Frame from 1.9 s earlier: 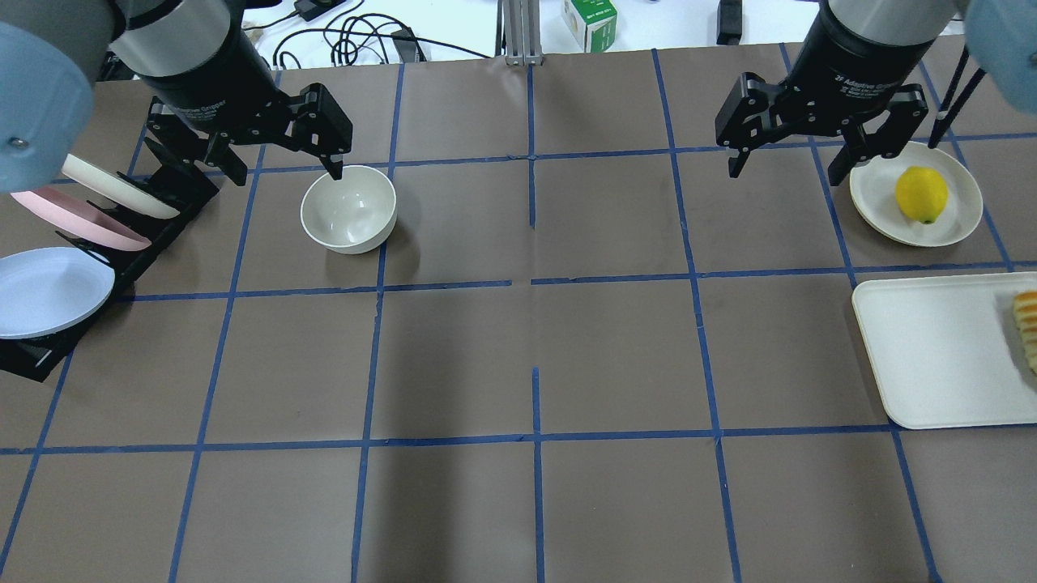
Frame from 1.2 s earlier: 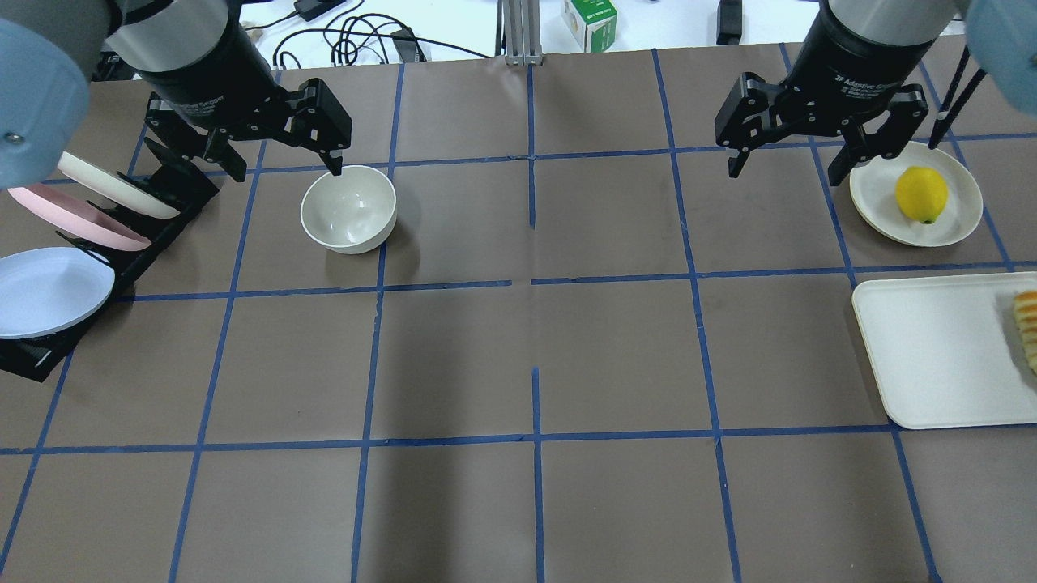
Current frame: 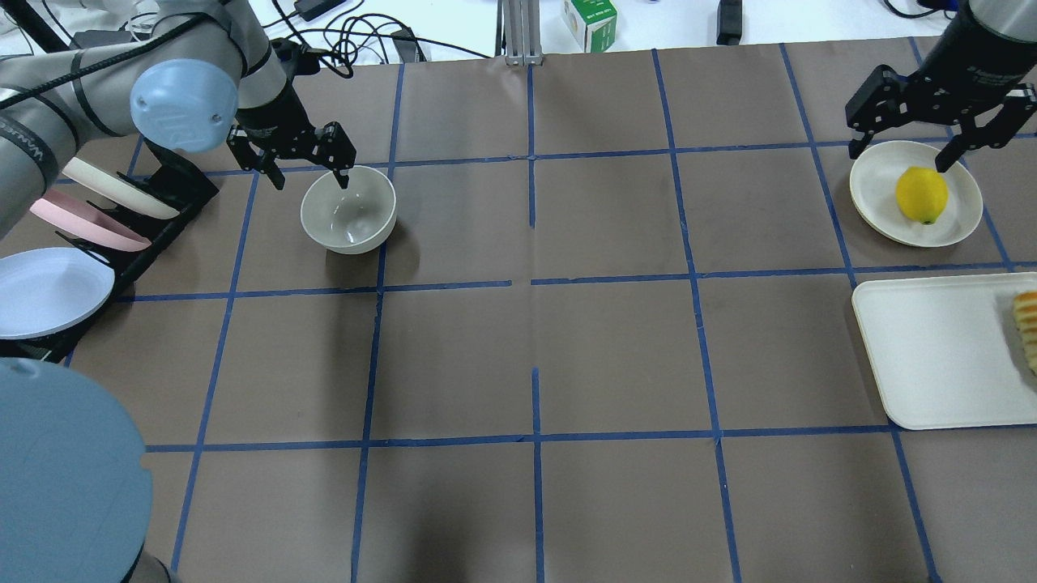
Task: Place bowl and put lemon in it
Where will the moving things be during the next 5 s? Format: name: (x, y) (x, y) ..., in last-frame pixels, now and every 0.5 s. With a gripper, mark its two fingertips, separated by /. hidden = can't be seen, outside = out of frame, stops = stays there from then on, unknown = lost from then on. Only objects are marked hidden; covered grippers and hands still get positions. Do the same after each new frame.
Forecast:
white bowl: (348, 209) (349, 214) (350, 219) (371, 218) (411, 210) (478, 222) (545, 247) (541, 258) (538, 266) stops
yellow lemon: (920, 194) (920, 194) (920, 194) (920, 194) (920, 194) (922, 194) (923, 192) (915, 178) (877, 165) (782, 163) (671, 193)
robot's left gripper: (288, 177)/(348, 176) (284, 214)/(336, 213) (304, 228)/(325, 229) (310, 220)/(310, 220) (347, 212)/(347, 212) (440, 228)/(440, 228) (496, 259)/(496, 259) (494, 268)/(494, 268) (489, 271)/(489, 271) (453, 253)/(490, 246) (325, 217)/(396, 207)
robot's right gripper: (853, 154)/(934, 166) (911, 155)/(983, 162) (914, 164)/(979, 167) (903, 182)/(964, 185) (898, 190)/(958, 193) (902, 195)/(956, 197) (915, 190)/(958, 192) (916, 176)/(962, 178) (848, 164)/(897, 163) (732, 167)/(781, 166) (625, 202)/(674, 200)

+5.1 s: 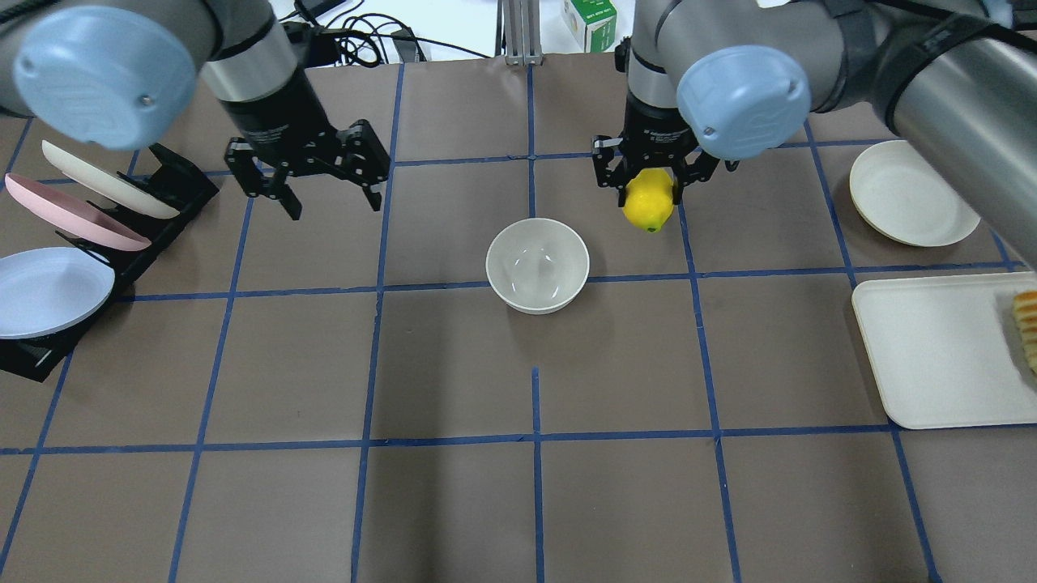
yellow lemon: (648, 199) (588, 230) (540, 252) (531, 269) (532, 274) stops
robot's left gripper: (295, 215)/(368, 208) (235, 211)/(302, 215) (225, 198)/(307, 199) (240, 212)/(323, 210) stops
robot's right gripper: (610, 211)/(658, 209) (540, 237)/(585, 237) (519, 259)/(561, 258) (513, 269)/(554, 269) (514, 276)/(554, 275) (515, 280)/(555, 279) (515, 282)/(556, 281) (514, 278)/(561, 277) (521, 254)/(583, 254) (594, 191)/(664, 200) (700, 157)/(781, 171)

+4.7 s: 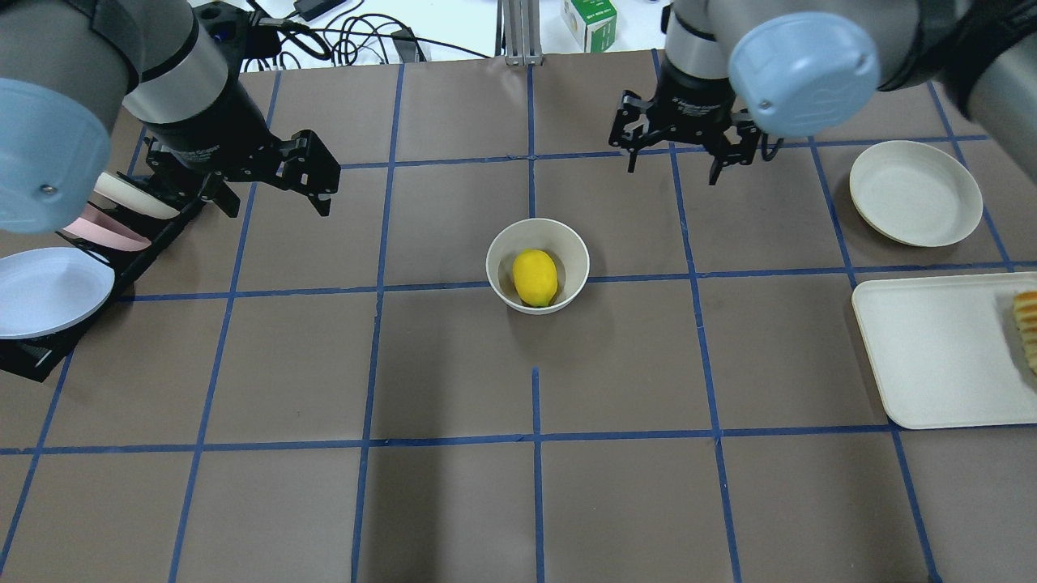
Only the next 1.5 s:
robot's right gripper: (636, 169)/(710, 180) (729, 150)/(814, 165) (757, 155)/(848, 168) (751, 158)/(843, 166)

